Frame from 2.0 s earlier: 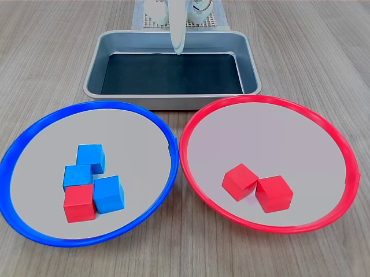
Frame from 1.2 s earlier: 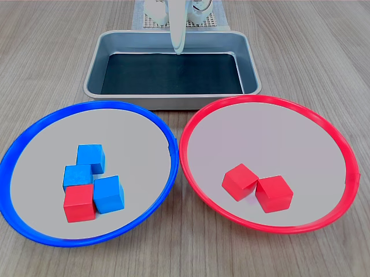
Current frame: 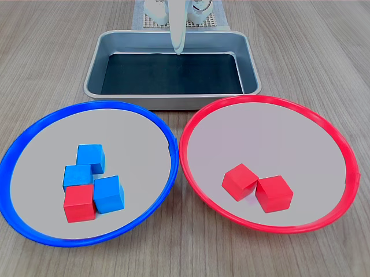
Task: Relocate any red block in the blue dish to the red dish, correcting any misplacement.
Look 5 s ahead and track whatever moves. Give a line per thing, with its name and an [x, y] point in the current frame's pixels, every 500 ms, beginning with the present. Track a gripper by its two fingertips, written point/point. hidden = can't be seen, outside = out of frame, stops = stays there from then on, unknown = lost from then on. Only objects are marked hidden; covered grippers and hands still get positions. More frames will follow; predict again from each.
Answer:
blue cube: [78, 180] [78, 180] [78, 180] [78, 180] [78, 180] [78, 180] [78, 180] [78, 180] [78, 180] [80, 179] [89, 174]
white robot gripper: [177, 49]/[179, 54] [177, 49]/[179, 54] [173, 49]/[175, 54] outside [64, 67]/[68, 66] [31, 145]/[37, 141] [34, 195]/[39, 185] [44, 211]/[45, 188] [62, 217]/[55, 188] [70, 219]/[62, 188] [82, 216]/[73, 181]

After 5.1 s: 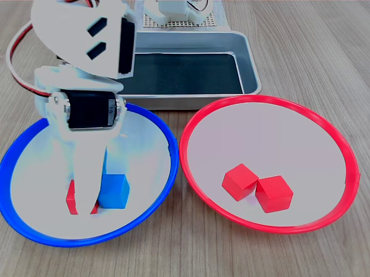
red cube: [82, 197] [82, 197] [81, 196] [82, 196] [83, 195] [84, 194] [84, 194] [84, 194] [83, 194] [77, 190] [79, 178]
blue cube: [93, 155] hidden [101, 151] [101, 151] [108, 151] [118, 151] [118, 151] [122, 152] [126, 153] stops
blue cube: [91, 173] [98, 171] [99, 171] [99, 171] [103, 172] [108, 172] [108, 172] [111, 173] [116, 176] [116, 176] [111, 176]
blue cube: [113, 191] [119, 188] [119, 188] [119, 188] [120, 189] [123, 190] [124, 190] [126, 191] [130, 191] stops
white robot gripper: [84, 215]/[75, 179] [93, 211]/[83, 175] [89, 207]/[82, 176] [77, 204]/[78, 176] [68, 202]/[79, 175] [67, 201]/[85, 174] [60, 203]/[83, 175] [68, 207]/[89, 177] [77, 210]/[94, 179] [70, 206]/[88, 177] [71, 193]/[89, 166]

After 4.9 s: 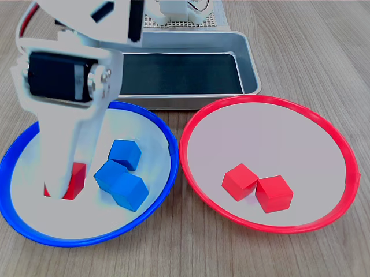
red cube: [65, 180] [132, 169] [198, 158] [265, 147] [264, 153] [269, 158] stops
white robot gripper: [56, 196]/[77, 168] [132, 182]/[134, 156] [208, 168]/[190, 144] [283, 154]/[246, 132] [285, 158]/[247, 139] [293, 156]/[249, 138] [273, 127]/[236, 107] [184, 54]/[186, 54] [176, 37]/[178, 42] [180, 47]/[181, 53] [181, 50]/[183, 56]

